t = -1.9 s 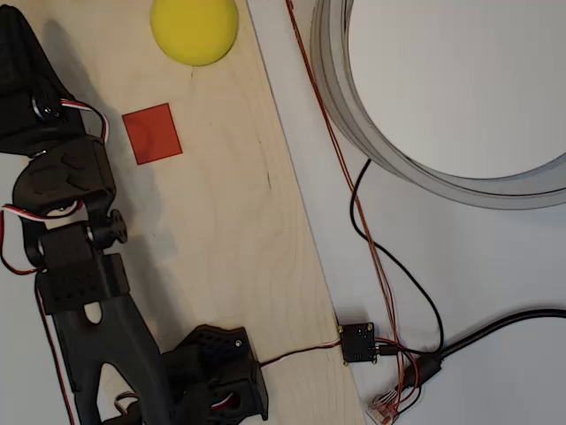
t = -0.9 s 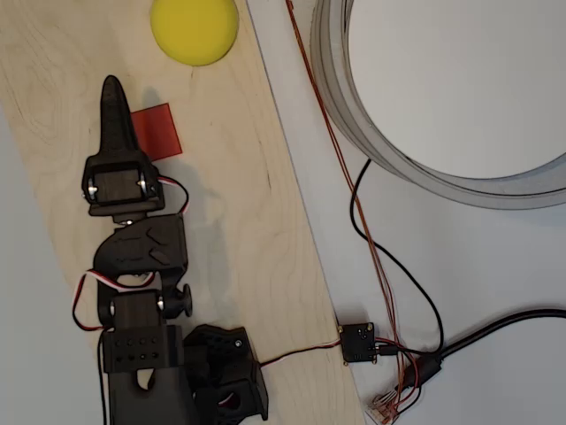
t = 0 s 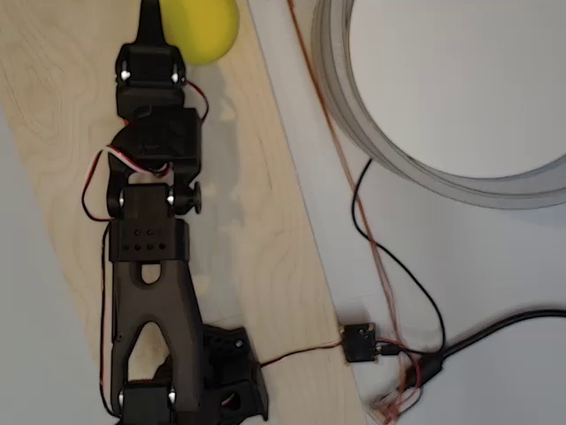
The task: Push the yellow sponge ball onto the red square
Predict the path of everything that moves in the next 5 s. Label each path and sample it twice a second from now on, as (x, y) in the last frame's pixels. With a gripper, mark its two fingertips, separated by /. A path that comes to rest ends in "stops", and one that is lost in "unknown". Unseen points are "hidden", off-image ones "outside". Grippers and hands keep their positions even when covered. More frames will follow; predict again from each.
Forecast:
yellow sponge ball: (195, 22) (195, 22) (195, 22) (195, 22) (194, 25) (187, 46) (163, 86) (144, 103) (139, 58) (144, 60) (144, 60)
gripper: outside outside outside outside outside (195, 6)/(195, 6) (162, 59)/(162, 59) (135, 55)/(135, 55) (121, 22)/(121, 22) outside outside

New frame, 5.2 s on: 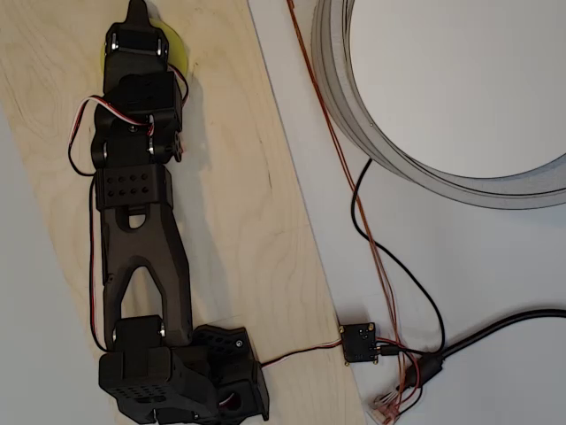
yellow sponge ball: (144, 60) (143, 71) (143, 72) (143, 72) (142, 72) (148, 86) (154, 103) (159, 120) (161, 132) stops
gripper: (132, 2)/(132, 2) (135, 25)/(135, 25) (132, 54)/(132, 54) (119, 41)/(119, 41) outside (107, 20)/(107, 20) (120, 49)/(120, 49) (126, 75)/(126, 75) (126, 91)/(126, 91) (125, 56)/(125, 56) (188, 48)/(188, 48)

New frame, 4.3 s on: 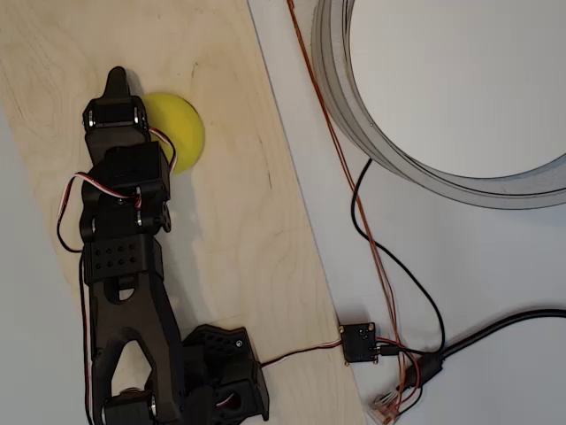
yellow sponge ball: (162, 134) (162, 134) (162, 134) (162, 134) (161, 134) (157, 136) (155, 136) (151, 137) stops
gripper: (120, 78)/(120, 78) (166, 45)/(166, 45) (198, 76)/(198, 76) (196, 99)/(196, 99) (197, 105)/(197, 105) (197, 109)/(197, 109) (188, 109)/(188, 109) (182, 109)/(182, 109) (178, 101)/(178, 101) (122, 92)/(122, 92) (112, 93)/(112, 93)

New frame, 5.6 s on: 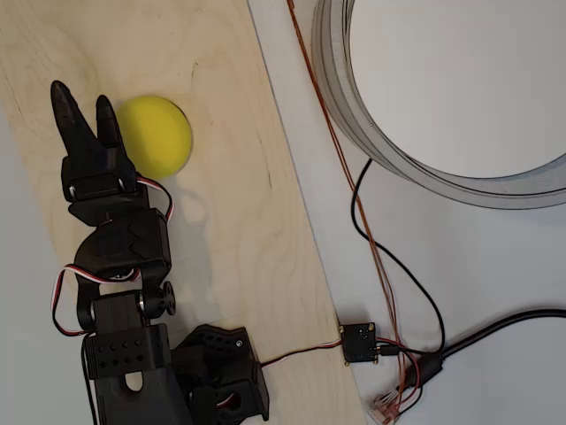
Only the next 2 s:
gripper: (103, 100)/(70, 49) (103, 91)/(87, 63) (105, 116)/(63, 51) (103, 92)/(101, 88) (105, 106)/(63, 48)

